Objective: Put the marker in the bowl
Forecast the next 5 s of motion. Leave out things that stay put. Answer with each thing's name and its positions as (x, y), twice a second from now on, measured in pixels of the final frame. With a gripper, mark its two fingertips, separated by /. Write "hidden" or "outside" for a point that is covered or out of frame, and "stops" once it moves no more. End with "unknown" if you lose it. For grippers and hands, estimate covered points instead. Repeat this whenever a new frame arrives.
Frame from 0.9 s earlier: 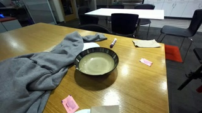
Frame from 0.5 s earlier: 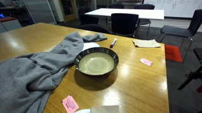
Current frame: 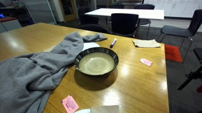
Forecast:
gripper: outside outside (137, 1)/outside (131, 16)/(116, 14) (126, 28)/(112, 26) (126, 29)/(112, 27) (124, 33)/(111, 31) (122, 37)/(110, 35) (122, 39)/(111, 38) (121, 42)/(113, 41) (117, 43)/(114, 43)

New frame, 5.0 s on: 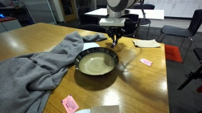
purple and white marker: (114, 43) (111, 38) (109, 31) (107, 24) (106, 19) (107, 28) (107, 40) (102, 51) (98, 61) (97, 64) (97, 65)
gripper: (117, 43)/(114, 43) (113, 38)/(111, 38) (107, 26)/(105, 26) (103, 19)/(100, 19) (103, 19)/(100, 19) (104, 27)/(101, 28) (106, 40)/(102, 41) (100, 51)/(97, 53) (98, 54)/(94, 57) (101, 50)/(89, 58) (103, 36)/(87, 43)

